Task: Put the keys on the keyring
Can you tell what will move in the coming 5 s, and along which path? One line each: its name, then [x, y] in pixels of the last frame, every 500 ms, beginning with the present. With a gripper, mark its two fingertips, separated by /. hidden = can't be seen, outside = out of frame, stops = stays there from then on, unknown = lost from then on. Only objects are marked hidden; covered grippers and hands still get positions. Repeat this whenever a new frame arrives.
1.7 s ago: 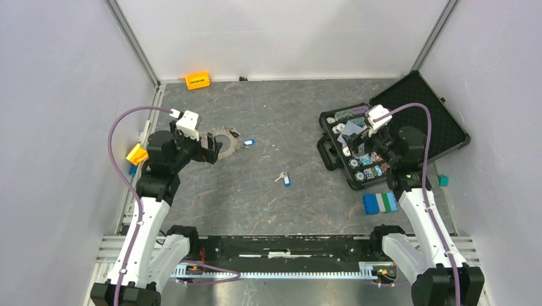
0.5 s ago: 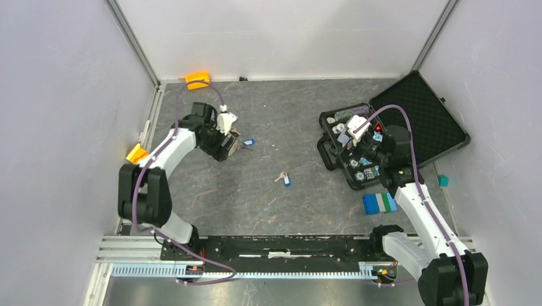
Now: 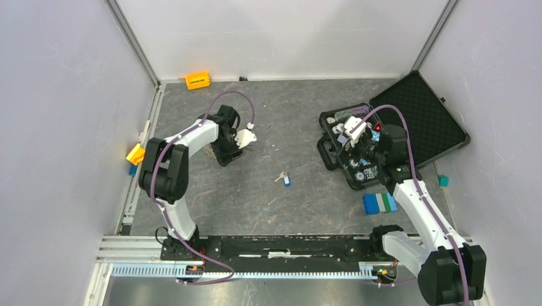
large metal keyring with tagged keys: [223, 142] [223, 142] [223, 142] [228, 145] [241, 153] [255, 161] [264, 167] [267, 169] [264, 172] stops
robot's left gripper: [219, 154]/[224, 165] [216, 155]/[218, 163] [221, 158]/[222, 162] [221, 160]/[221, 160] [225, 157]/[225, 157] [242, 147]/[242, 147] [257, 147]/[257, 147] [263, 151]/[263, 151] [264, 155]/[264, 155] stops
robot's right gripper: [330, 152]/[345, 132] [330, 154]/[345, 134] [330, 154]/[344, 134] [330, 155]/[344, 136] [329, 156]/[343, 136] [320, 156]/[332, 135] [296, 157]/[301, 133] [273, 154]/[274, 142] [267, 164]/[267, 155] [266, 163]/[266, 158] [265, 162]/[264, 159]

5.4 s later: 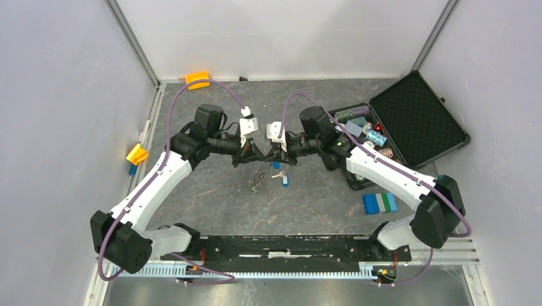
large metal keyring with tagged keys: [262, 174] [268, 178] [271, 181] [270, 179] [269, 178] [275, 176] [266, 181] stops
robot's left gripper: [265, 158]/[265, 158] [264, 155]/[264, 158] [259, 154]/[260, 166] [265, 167]/[264, 175] [268, 165]/[268, 167] [264, 157]/[264, 165] [269, 161]/[268, 168] [270, 164]/[270, 166] [270, 164]/[270, 165] [269, 162]/[269, 163] [265, 162]/[264, 166]
robot's right gripper: [265, 159]/[265, 159] [267, 162]/[267, 162] [270, 170]/[270, 170] [270, 165]/[270, 165] [270, 161]/[270, 161] [272, 164]/[272, 164] [272, 164]/[272, 164] [273, 164]/[273, 164] [273, 165]/[273, 165] [273, 164]/[273, 164] [274, 170]/[274, 170]

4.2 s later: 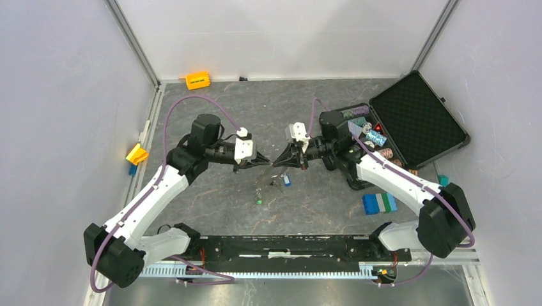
robot's left gripper: [270, 162]/[270, 162] [267, 161]/[267, 165] [266, 164]/[265, 170] [271, 167]/[270, 175] [272, 169]/[272, 170] [270, 167]/[270, 167] [268, 165]/[268, 165] [268, 164]/[268, 164] [269, 165]/[269, 165] [269, 165]/[269, 165] [263, 156]/[264, 167]

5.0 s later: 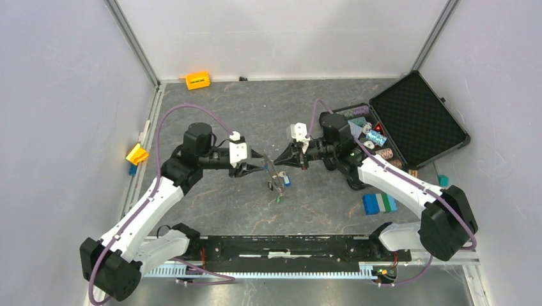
robot's left gripper: [263, 157]/[264, 168] [269, 161]/[269, 166] [271, 160]/[271, 164] [271, 162]/[271, 162] [271, 166]/[271, 166] [270, 162]/[270, 162] [268, 167]/[268, 167] [270, 168]/[270, 168] [270, 167]/[270, 167] [270, 166]/[270, 166] [260, 153]/[261, 159]

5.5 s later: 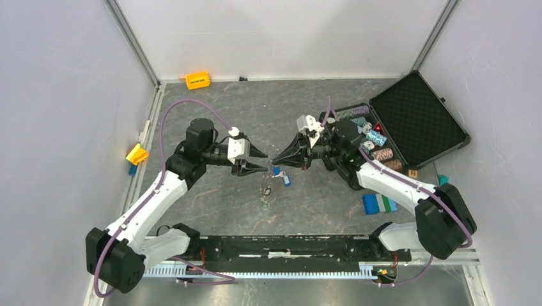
robot's left gripper: [268, 157]/[268, 169] [271, 161]/[271, 163] [270, 162]/[270, 162] [269, 163]/[269, 163] [267, 168]/[267, 168] [268, 167]/[268, 167] [267, 166]/[267, 166] [265, 165]/[265, 165] [264, 168]/[264, 169] [261, 157]/[261, 172] [266, 164]/[266, 173]

